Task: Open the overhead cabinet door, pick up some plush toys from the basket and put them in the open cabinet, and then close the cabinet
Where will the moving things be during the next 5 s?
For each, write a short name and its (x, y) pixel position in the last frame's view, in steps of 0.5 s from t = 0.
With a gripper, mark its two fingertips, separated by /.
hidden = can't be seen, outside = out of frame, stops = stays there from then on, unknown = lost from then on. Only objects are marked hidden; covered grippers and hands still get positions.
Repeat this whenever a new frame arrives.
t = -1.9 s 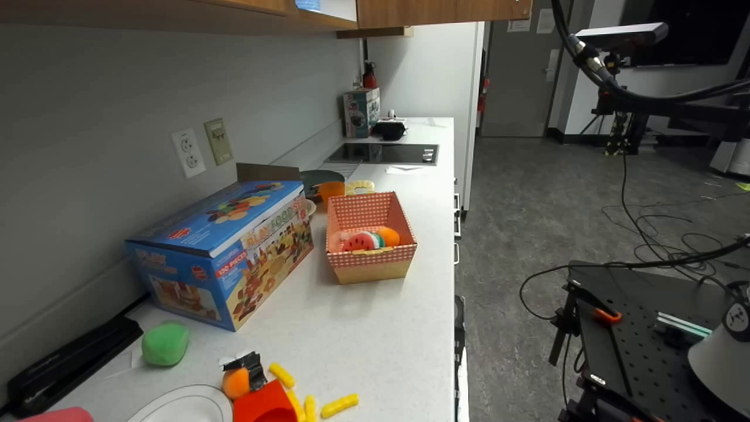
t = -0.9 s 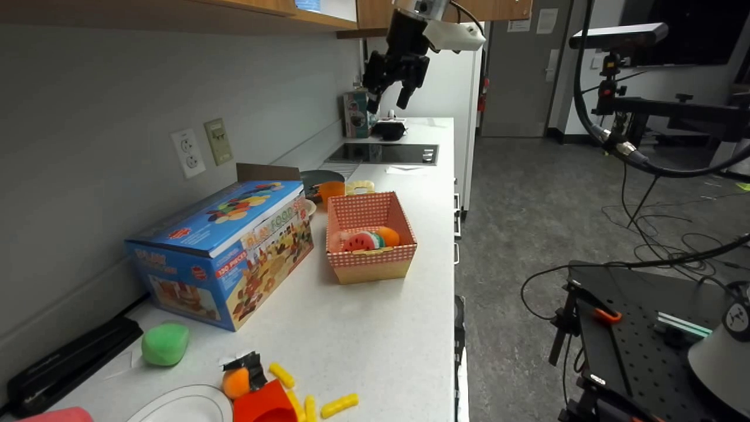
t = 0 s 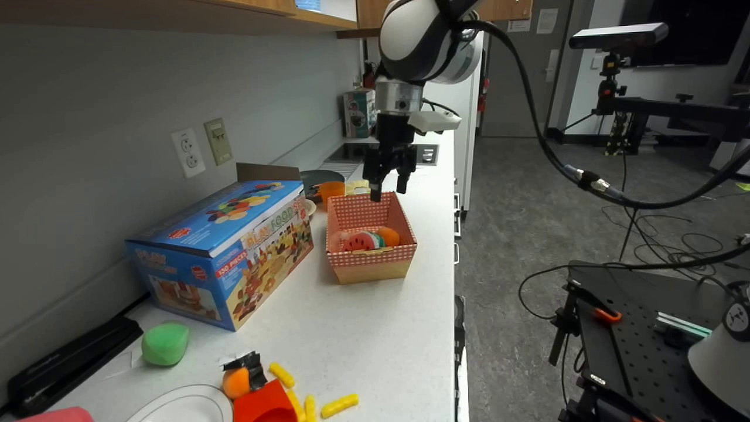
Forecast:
watermelon slice plush toy: (363, 243) (363, 243) (363, 243) (366, 221) (369, 199) (371, 171) (371, 60) (371, 1) hidden hidden hidden
gripper: (401, 192)/(377, 200) (385, 213)/(362, 223) (379, 227)/(357, 239) (374, 242)/(361, 250) (372, 239)/(370, 241) (377, 169)/(376, 170) (381, 50)/(380, 51) outside outside outside outside

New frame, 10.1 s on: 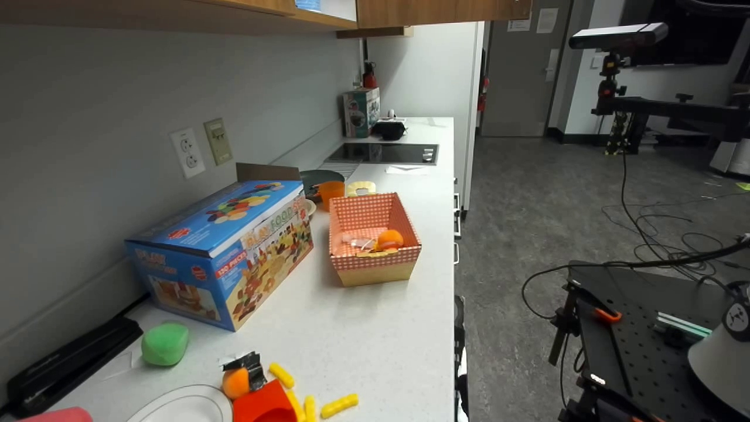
wooden cabinet door: (441, 12) (441, 12) (441, 12) (441, 12) (437, 11) (433, 11) (427, 11) (414, 11) (400, 11) (382, 11) (356, 12)

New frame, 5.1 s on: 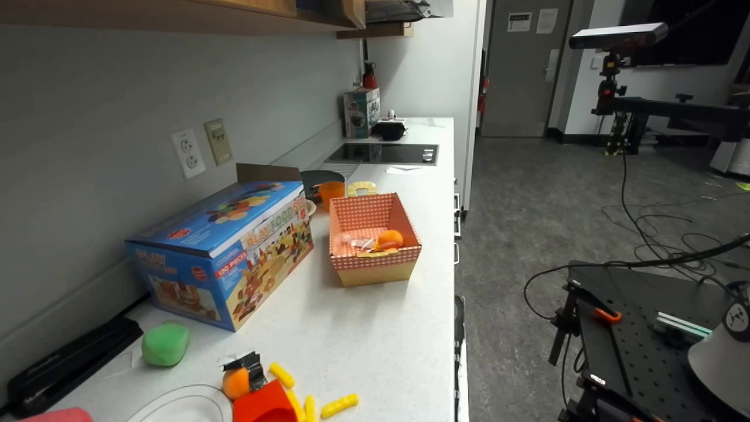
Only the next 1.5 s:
wooden cabinet door: (353, 12) (332, 12) stops

